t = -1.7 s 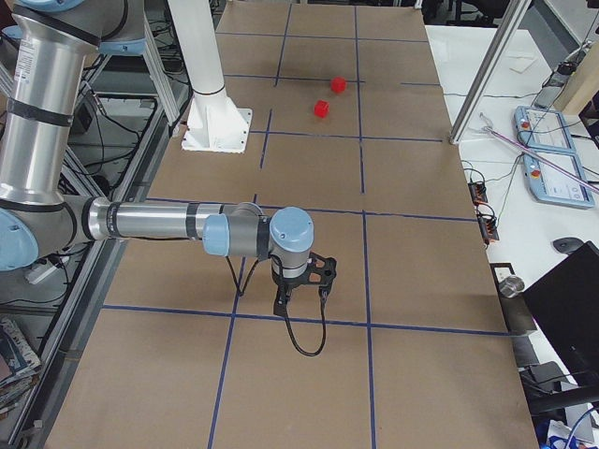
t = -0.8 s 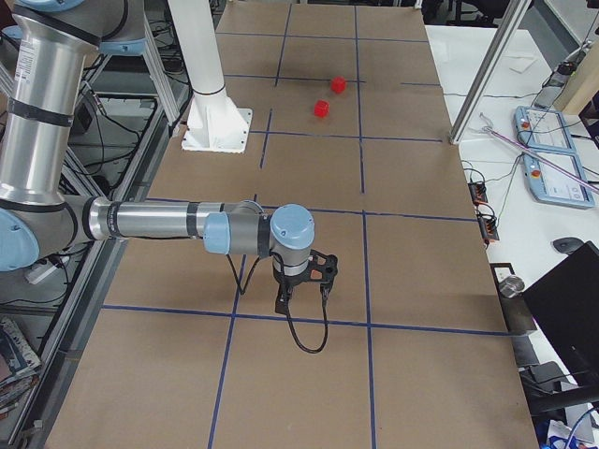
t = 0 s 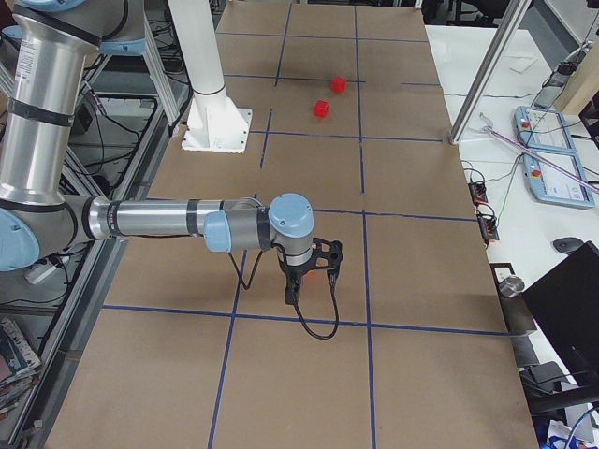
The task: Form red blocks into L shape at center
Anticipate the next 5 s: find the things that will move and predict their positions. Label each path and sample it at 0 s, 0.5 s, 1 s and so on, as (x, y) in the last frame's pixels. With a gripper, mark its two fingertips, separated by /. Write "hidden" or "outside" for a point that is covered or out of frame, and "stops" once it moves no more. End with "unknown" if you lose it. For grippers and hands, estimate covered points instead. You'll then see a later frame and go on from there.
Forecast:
red block: (309, 264) (309, 264) (309, 264) (308, 264) (306, 264) (306, 257) (308, 239) (310, 220) (308, 162) (307, 138) (306, 130)
robot's right gripper: (300, 267)/(295, 298) (302, 256)/(301, 286) (298, 249)/(302, 275) (301, 247)/(308, 271) (303, 244)/(312, 267) (303, 247)/(311, 269) (303, 253)/(308, 268) (308, 215)/(312, 228) (305, 148)/(306, 159) (310, 128)/(308, 138) (307, 122)/(305, 132)

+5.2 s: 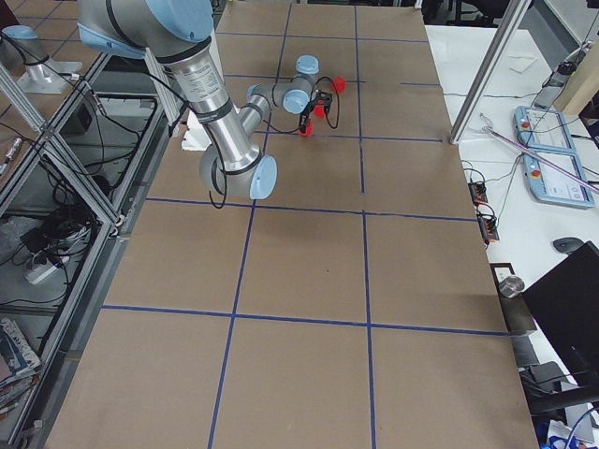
robot's left gripper: outside outside outside outside/(325, 0) (330, 6)/(326, 12) (333, 29)/(325, 33) (328, 56)/(319, 60) (317, 83)/(309, 90) (317, 95)/(309, 104) (319, 100)/(311, 110) (320, 105)/(313, 115)
robot's right gripper: (305, 123)/(303, 132) (302, 125)/(300, 134) (302, 125)/(300, 135) (304, 117)/(301, 132) (307, 111)/(304, 128) (304, 120)/(302, 139) (304, 129)/(301, 148) (307, 136)/(303, 155) (309, 143)/(305, 161) stops

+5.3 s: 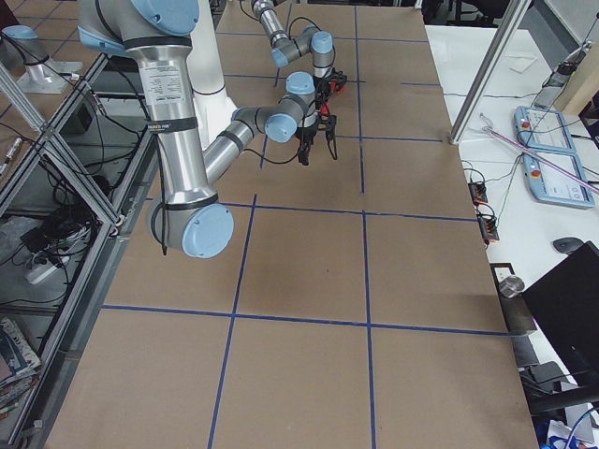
red block: (321, 109) (322, 109) (321, 112) (318, 118) (316, 122) (314, 127) (314, 130) stops
robot's left gripper: (320, 108)/(314, 117) (321, 111)/(317, 118) (321, 113)/(319, 120) (317, 119)/(316, 127) (313, 124)/(312, 132) (312, 127)/(311, 135) (312, 130)/(311, 138) stops

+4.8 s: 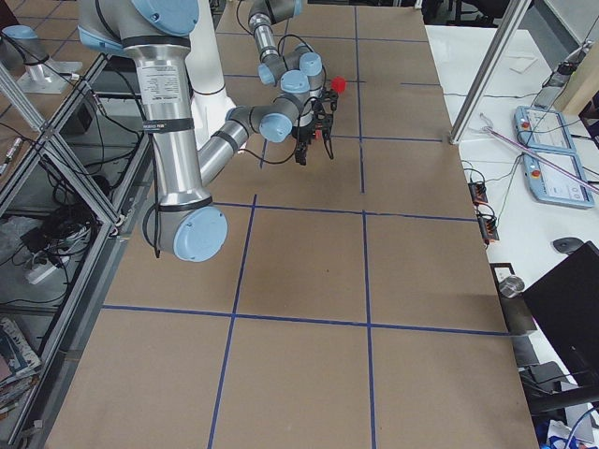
robot's left gripper: (310, 131)/(309, 139) (310, 131)/(309, 140) (312, 127)/(311, 138) (328, 106)/(327, 115) (343, 78)/(337, 87) (347, 67)/(339, 76) (343, 72)/(335, 81) (339, 79)/(330, 87) (338, 82)/(329, 90) (335, 85)/(327, 93) (333, 88)/(328, 93)

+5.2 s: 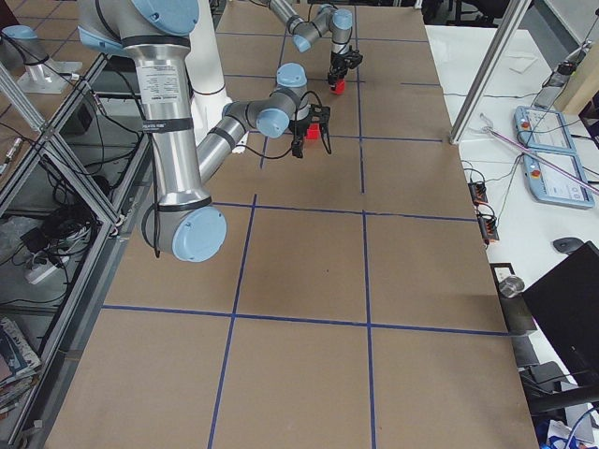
red block: (337, 86) (330, 90) (323, 94) hidden hidden hidden (310, 114) (311, 116) (312, 118) (313, 121) (314, 123)
robot's left gripper: (334, 89)/(328, 93) (334, 92)/(332, 97) (317, 102)/(321, 109) (299, 112)/(308, 117) (298, 114)/(308, 117) (300, 115)/(311, 116) (300, 117)/(311, 117) (302, 121)/(313, 121) (303, 123)/(314, 123) stops

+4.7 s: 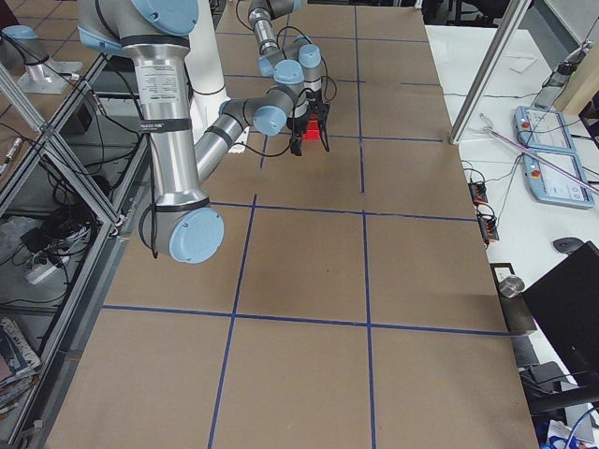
robot's left gripper: (304, 127)/(316, 126) (304, 127)/(316, 126) (300, 126)/(316, 126) (296, 125)/(316, 125) (301, 113)/(321, 115) (305, 94)/(325, 98) (308, 72)/(324, 78) (313, 52)/(322, 60) (322, 27)/(326, 35) (330, 4)/(330, 13) outside/(327, 4)
robot's right gripper: (303, 134)/(299, 155) (303, 134)/(299, 155) (303, 134)/(298, 155) (302, 134)/(297, 154) (302, 135)/(297, 155) (309, 140)/(303, 160) (327, 153)/(318, 174) (338, 169)/(329, 192) (337, 193)/(329, 218) (339, 226)/(333, 254) (331, 245)/(326, 275)

